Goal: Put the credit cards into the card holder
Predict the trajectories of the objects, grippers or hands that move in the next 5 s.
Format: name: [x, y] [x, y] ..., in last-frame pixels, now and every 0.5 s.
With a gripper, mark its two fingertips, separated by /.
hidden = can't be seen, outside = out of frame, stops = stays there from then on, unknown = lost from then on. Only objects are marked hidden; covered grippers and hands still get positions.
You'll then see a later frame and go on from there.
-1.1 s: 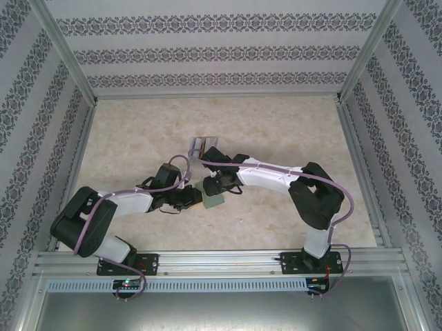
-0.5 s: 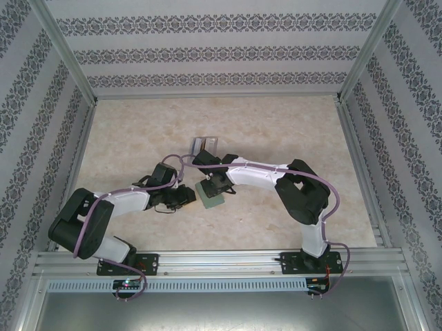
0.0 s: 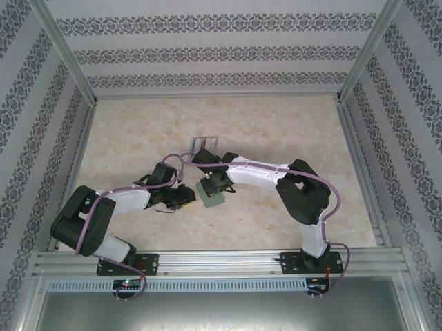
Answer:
robot's left gripper: [192, 201]/[196, 200] [193, 201]/[196, 200] [194, 201]/[197, 199] [194, 201]/[197, 199] [194, 201]/[197, 200] [195, 200]/[197, 199] [166, 171]/[183, 165] [124, 163]/[151, 158] [133, 162]/[157, 166] [132, 159]/[155, 160] [133, 156]/[156, 157]
robot's right gripper: [214, 188]/[215, 188] [213, 188]/[213, 188] [211, 189]/[212, 189] [210, 190]/[211, 189] [208, 190]/[209, 190] [208, 191]/[208, 191] [216, 168]/[228, 163] [288, 157]/[316, 157] [288, 170]/[313, 170] [288, 153]/[312, 154] [286, 149]/[310, 150]

